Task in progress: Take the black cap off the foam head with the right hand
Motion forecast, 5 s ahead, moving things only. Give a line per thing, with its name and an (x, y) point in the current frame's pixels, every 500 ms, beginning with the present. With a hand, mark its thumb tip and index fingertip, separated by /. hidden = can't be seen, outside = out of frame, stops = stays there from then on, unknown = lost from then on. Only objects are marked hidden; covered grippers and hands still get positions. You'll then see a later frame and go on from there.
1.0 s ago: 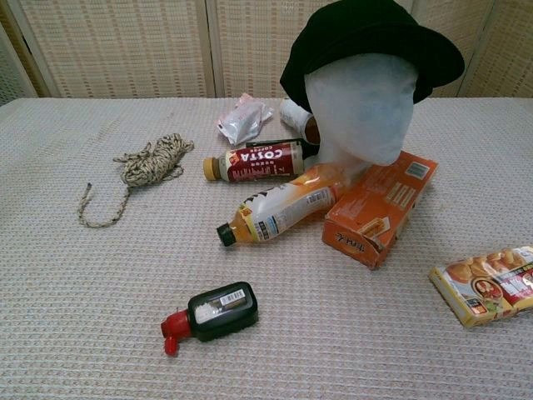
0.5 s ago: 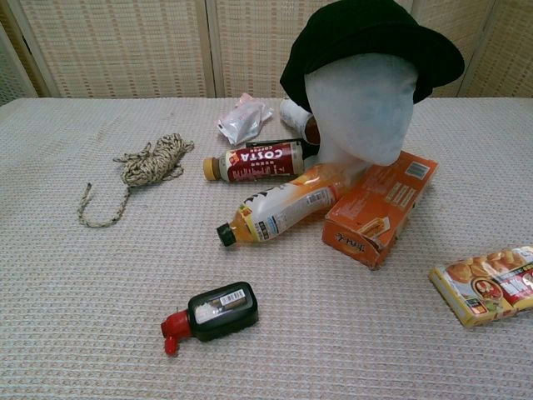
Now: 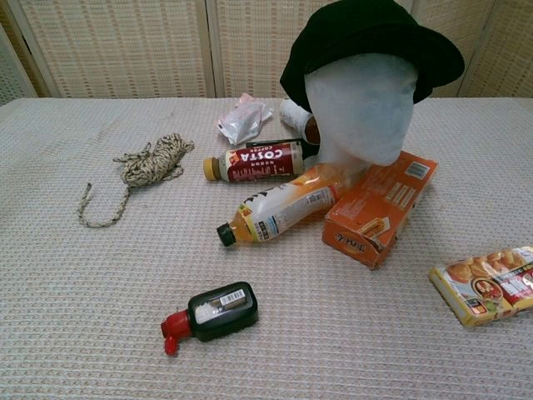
black cap: (369, 52) (369, 52) (369, 52) (371, 53) (377, 47) (389, 37) (392, 31) (383, 29) (431, 48) (475, 104) (476, 140)
black robot hand: outside (487, 104)/(477, 51) (453, 95)/(445, 43) (429, 75)/(416, 25) (437, 48)/(421, 7) (457, 18)/(441, 0) outside outside outside outside outside

